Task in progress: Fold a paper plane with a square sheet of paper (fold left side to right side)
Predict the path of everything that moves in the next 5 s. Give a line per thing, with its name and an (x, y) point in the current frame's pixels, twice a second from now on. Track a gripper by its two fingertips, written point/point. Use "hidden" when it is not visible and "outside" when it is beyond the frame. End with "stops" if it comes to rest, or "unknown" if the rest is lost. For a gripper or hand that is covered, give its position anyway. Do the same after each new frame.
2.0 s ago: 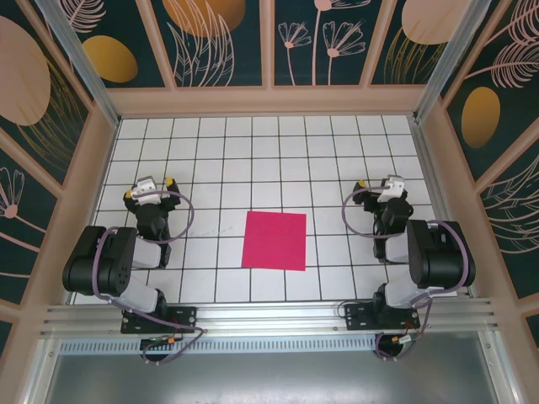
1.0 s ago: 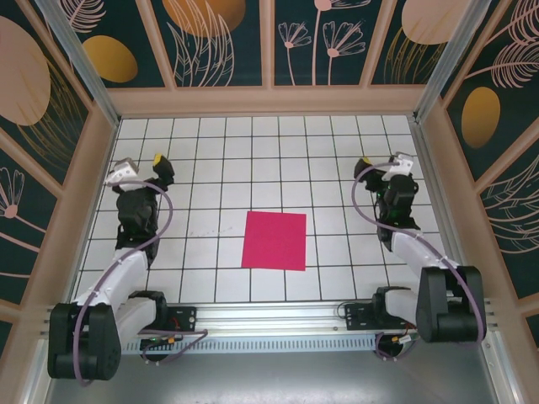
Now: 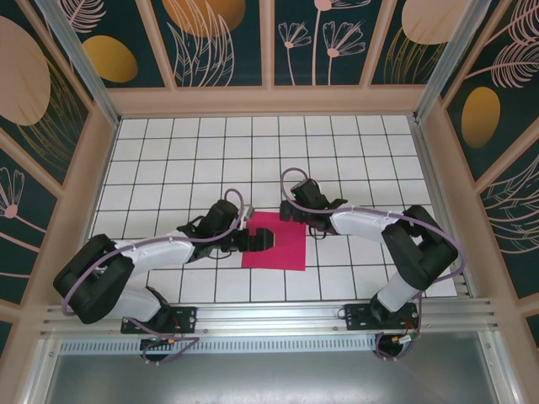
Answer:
pink square paper sheet: (275, 241) (275, 240) (275, 239) (275, 237) (302, 215) (303, 188) (300, 181) (294, 190) (288, 201) (280, 208) (279, 207)
robot's left gripper: (254, 240)/(275, 239) (256, 247)/(277, 246) (256, 246)/(278, 245) (250, 238)/(273, 237) (232, 200)/(253, 198) (247, 169)/(263, 182) (269, 161)/(278, 181) (275, 178)/(275, 179) (272, 198)/(272, 198) (264, 204)/(264, 204) (263, 202)/(263, 203)
robot's right gripper: (285, 212)/(313, 212) (278, 221)/(304, 218) (278, 225)/(298, 222) (281, 226)/(288, 225) (303, 202)/(307, 202) (307, 176)/(309, 171) (308, 178)/(309, 171) (308, 175)/(312, 162) (315, 174)/(339, 170) (306, 197)/(320, 199) (288, 206)/(300, 208)

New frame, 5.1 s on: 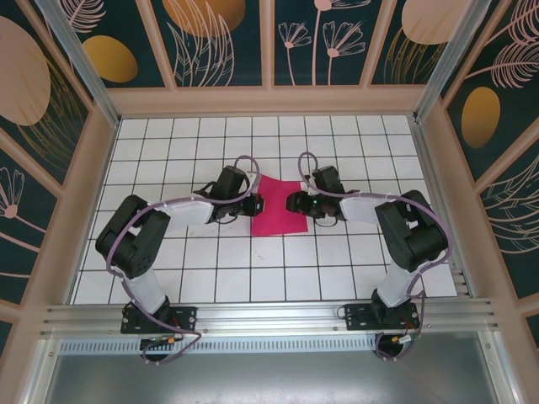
pink square paper sheet: (279, 207) (284, 205) (288, 206) (289, 206) (289, 206) (289, 205) (290, 201) stops
robot's left gripper: (263, 202)/(264, 202) (269, 194)/(278, 194) (274, 197)/(285, 196) (277, 198)/(286, 197) (278, 200)/(286, 199) (278, 200)/(286, 199) (268, 197)/(281, 195) (274, 193)/(286, 190) (279, 194)/(289, 193) stops
robot's right gripper: (287, 207)/(299, 208) (286, 207)/(298, 208) (286, 206)/(298, 208) (294, 190)/(305, 193) (286, 187)/(294, 191) (287, 193)/(288, 193) (293, 185)/(294, 185) (298, 190)/(299, 190) (301, 193)/(303, 194) (318, 187)/(326, 189) (319, 194)/(328, 196)

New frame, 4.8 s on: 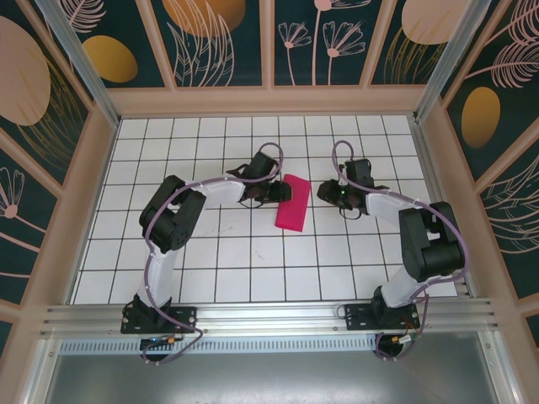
robot's left gripper: (280, 194)/(291, 193) (281, 194)/(293, 194) (281, 194)/(293, 195) (281, 194)/(294, 195) (281, 194)/(294, 195) (281, 194)/(294, 195) (281, 194)/(295, 195) (278, 179)/(292, 179) (289, 197)/(299, 197) (282, 199)/(292, 199) (269, 200)/(279, 199)
robot's right gripper: (319, 193)/(328, 196) (319, 195)/(328, 197) (319, 195)/(327, 198) (319, 196)/(327, 198) (312, 198)/(317, 200) (301, 199)/(303, 200) stops

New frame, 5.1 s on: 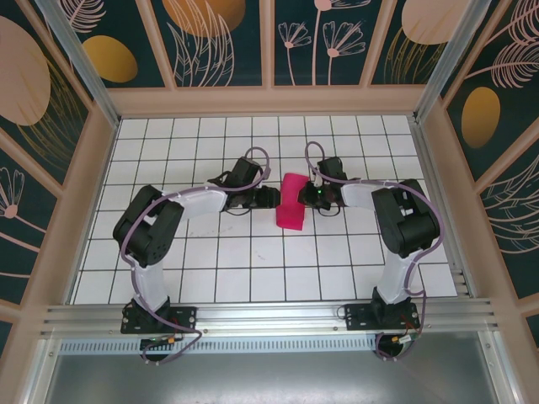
robot's left gripper: (270, 198)/(281, 197) (285, 205)/(294, 204) (284, 210)/(292, 210) (284, 218)/(292, 220) (285, 223)/(293, 226) (287, 229)/(295, 232) (289, 233)/(297, 237) (277, 212)/(286, 214) (286, 200)/(295, 200) stops
robot's right gripper: (299, 201)/(301, 201) (299, 201)/(301, 201) (299, 201)/(301, 201) (298, 201)/(301, 201) (298, 201)/(301, 201) (298, 201)/(301, 202) (298, 201)/(301, 201) (298, 201)/(301, 201) (298, 201)/(301, 201) (297, 193)/(301, 193) (297, 219)/(299, 220)

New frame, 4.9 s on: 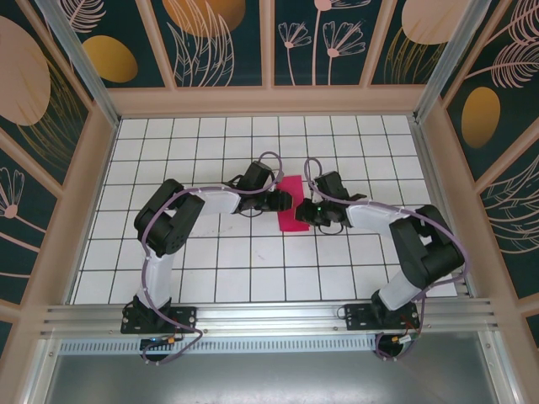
robot's left gripper: (285, 202)/(293, 202) (285, 201)/(295, 201) (284, 196)/(294, 195) (281, 190)/(291, 189) (277, 176)/(287, 174) (265, 168)/(277, 166) (279, 193)/(289, 191) (281, 203)/(290, 201) stops
robot's right gripper: (296, 217)/(299, 217) (298, 223)/(300, 224) (298, 223)/(301, 224) (298, 223)/(301, 224) (298, 223)/(301, 224) (295, 215)/(303, 217) (314, 196)/(329, 201) (308, 204)/(322, 209) (302, 199)/(313, 204) (298, 192)/(309, 196) (302, 191)/(314, 195)

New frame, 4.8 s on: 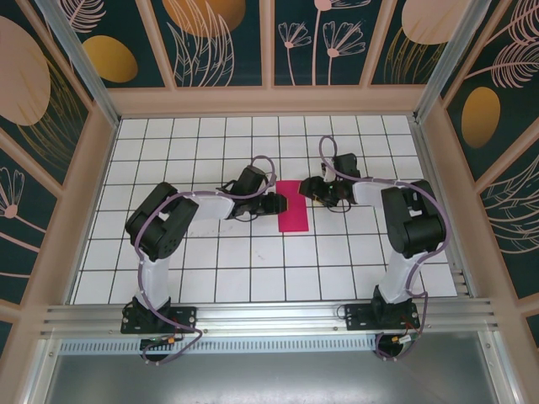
robot's left gripper: (280, 205)/(288, 204) (280, 205)/(288, 205) (280, 205)/(288, 205) (280, 205)/(288, 205) (280, 205)/(288, 205) (279, 205)/(290, 205) (264, 200)/(279, 203) (290, 210)/(305, 219) (296, 216)/(313, 228) (296, 217)/(311, 229) (299, 220)/(306, 225)
robot's right gripper: (299, 192)/(311, 197) (302, 191)/(314, 196) (298, 189)/(309, 193) (294, 178)/(305, 181) (292, 179)/(302, 182) (292, 182)/(300, 184) (296, 187)/(297, 187) stops

